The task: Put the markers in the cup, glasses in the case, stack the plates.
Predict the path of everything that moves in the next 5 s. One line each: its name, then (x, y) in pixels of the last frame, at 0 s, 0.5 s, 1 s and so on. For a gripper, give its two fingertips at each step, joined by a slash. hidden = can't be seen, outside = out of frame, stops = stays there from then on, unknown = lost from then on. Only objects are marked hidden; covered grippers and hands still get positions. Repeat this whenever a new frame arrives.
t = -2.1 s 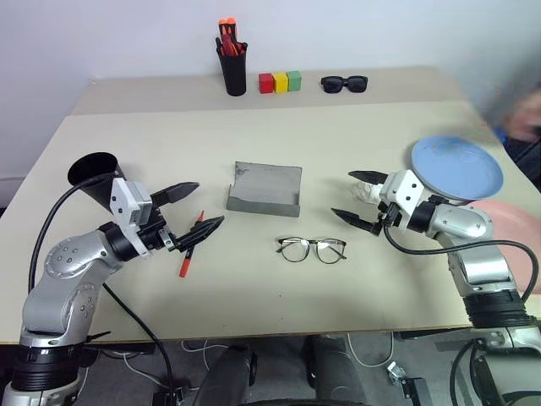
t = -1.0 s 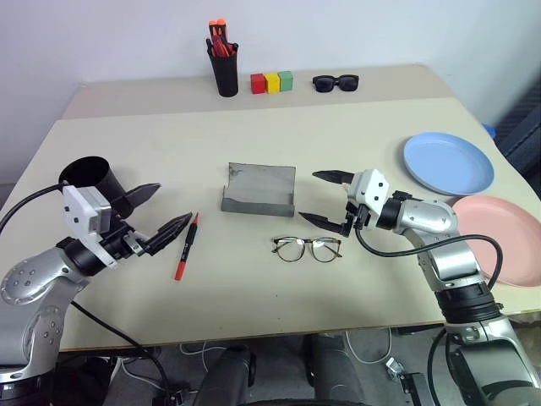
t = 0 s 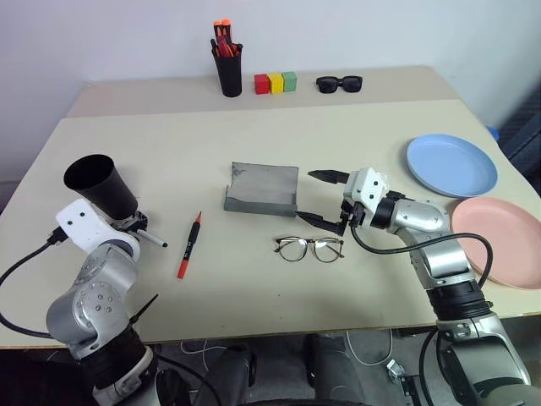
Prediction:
black and white marker: hidden hidden hidden (172, 187) (101, 93) (65, 113) (68, 133) hidden hidden hidden hidden
red and black marker: (191, 245) (191, 245) (191, 245) (191, 245) (191, 245) (191, 245) (191, 245) (191, 245) (191, 245) (191, 245) (187, 232)
left gripper: (106, 222)/(144, 219) (130, 228)/(161, 226) (154, 232)/(172, 231) (171, 176)/(180, 176) (93, 81)/(103, 81) (57, 106)/(67, 104) (58, 127)/(75, 125) (58, 127)/(103, 127) (114, 170)/(160, 172) (175, 227)/(213, 231) (184, 215)/(201, 215)
right gripper: (307, 173)/(293, 211) (309, 175)/(297, 213) (311, 176)/(299, 215) (318, 179)/(305, 217) (312, 173)/(302, 212) (309, 173)/(298, 212) (311, 173)/(298, 211) (311, 173)/(298, 211) (314, 174)/(303, 213) (319, 177)/(309, 216) (321, 179)/(308, 217)

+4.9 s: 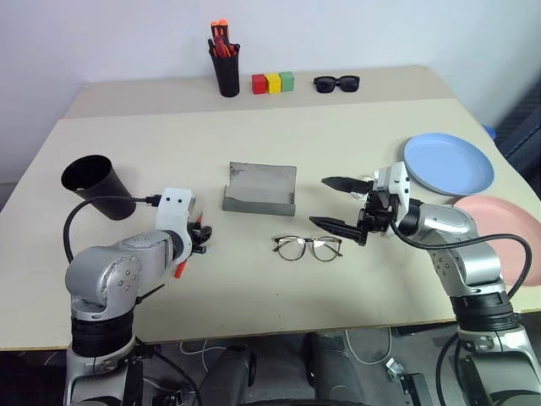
red and black marker: (189, 246) (177, 173) (97, 140) (72, 136) hidden (90, 197) stops
gray glasses case: (264, 189) (264, 189) (264, 189) (264, 189) (264, 189) (264, 189) (264, 189) (250, 200) (241, 215) (235, 218) (235, 218)
left gripper: (188, 230)/(206, 230) (172, 156)/(182, 155) (83, 118)/(94, 116) (55, 113)/(65, 111) (64, 104)/(117, 107) (241, 139)/(260, 171) (265, 202)/(270, 226) (251, 219)/(256, 227) (246, 232)/(251, 256) (241, 225)/(246, 254) (206, 203)/(216, 231)
right gripper: (321, 180)/(309, 218) (320, 175)/(307, 212) (317, 174)/(304, 212) (316, 174)/(303, 211) (318, 175)/(304, 212) (326, 174)/(312, 210) (334, 174)/(316, 210) (334, 174)/(316, 209) (331, 176)/(314, 212) (325, 191)/(313, 230) (312, 211)/(305, 251)

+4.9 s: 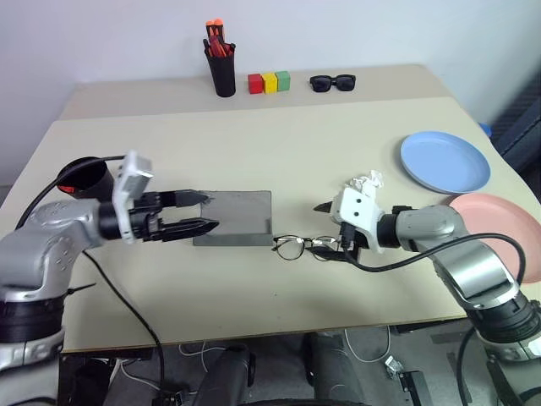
thin-framed eyeglasses: (310, 249) (310, 249) (310, 246) (309, 243) (274, 200) (234, 208) (230, 223) stops
left gripper: (210, 197)/(220, 222) (191, 228)/(202, 265) (194, 227)/(206, 264) (197, 225)/(210, 263) (194, 222)/(208, 259) (193, 226)/(210, 261) (195, 224)/(212, 260) (195, 212)/(214, 247) (196, 222)/(213, 256) stops
right gripper: (313, 209)/(305, 249) (311, 221)/(304, 258) (310, 225)/(305, 248) (308, 229)/(306, 239) (277, 189)/(276, 194) (237, 198)/(234, 203) (236, 208)/(230, 224) (242, 187)/(229, 220) (233, 196)/(227, 236) (221, 201)/(217, 242) (221, 193)/(213, 234)

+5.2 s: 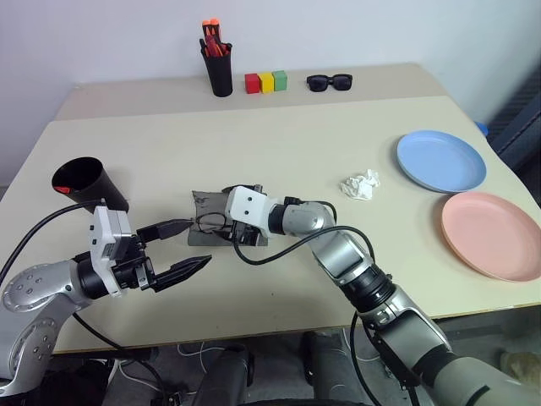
red and black marker: (90, 197) (90, 197) (90, 197) (90, 197) (90, 197) (90, 197) (90, 197) (90, 197) (85, 199) (79, 202) hidden
gray glasses case: (228, 219) (228, 219) (228, 219) (228, 219) (228, 219) (228, 219) (228, 219) (228, 219) (224, 228) (219, 238) (218, 242)
thin-framed eyeglasses: (228, 224) (228, 224) (227, 223) (227, 224) (228, 225) (229, 226) (230, 227) (230, 227) (226, 231) (222, 237) hidden
left gripper: (194, 222)/(212, 256) (194, 222)/(212, 255) (194, 222)/(212, 255) (196, 222)/(214, 256) (199, 211)/(214, 239) (201, 191)/(213, 210) (204, 172)/(212, 182) (213, 136)/(216, 139) (219, 166)/(224, 170) (222, 201)/(230, 207) (219, 195)/(230, 206)
right gripper: (221, 190)/(212, 231) (221, 189)/(212, 231) (209, 200)/(208, 213) (209, 212)/(209, 217) (217, 209)/(218, 214) (236, 196)/(236, 200) (254, 184)/(254, 187) (285, 178)/(281, 186) (293, 177)/(279, 201) (292, 180)/(275, 214) (298, 172)/(280, 206)

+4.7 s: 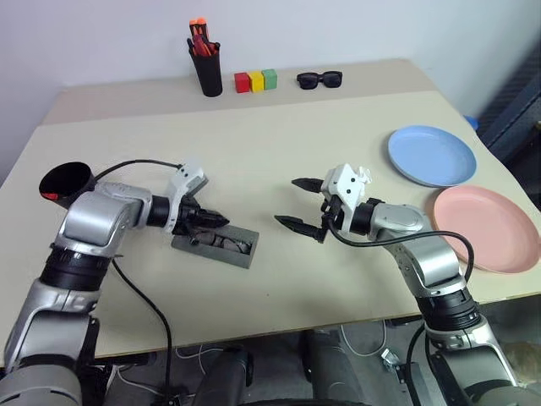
pink plate: (488, 230) (492, 233) (494, 234) (494, 234) (497, 228) (466, 166) (441, 145) (436, 152) stops
crumpled white tissue: (354, 183) hidden (358, 184) (358, 184) (358, 184) (356, 184) (355, 184) (355, 184) (375, 162) (420, 125) (419, 143)
left gripper: (221, 216)/(230, 222) (217, 181)/(230, 195) (215, 164)/(229, 189) (221, 168)/(230, 198) (220, 171)/(229, 202) (214, 168)/(227, 201) (204, 169)/(221, 202) (203, 169)/(221, 202) (203, 169)/(222, 201) (192, 171)/(213, 203) (181, 177)/(206, 209)
right gripper: (291, 181)/(274, 217) (303, 165)/(284, 198) (378, 164)/(348, 189) (439, 207)/(406, 230) (457, 222)/(446, 231) (433, 175)/(427, 180) (410, 137)/(391, 147) (383, 154)/(355, 170) (379, 153)/(363, 163) (404, 120)/(396, 131) (365, 133)/(355, 155)

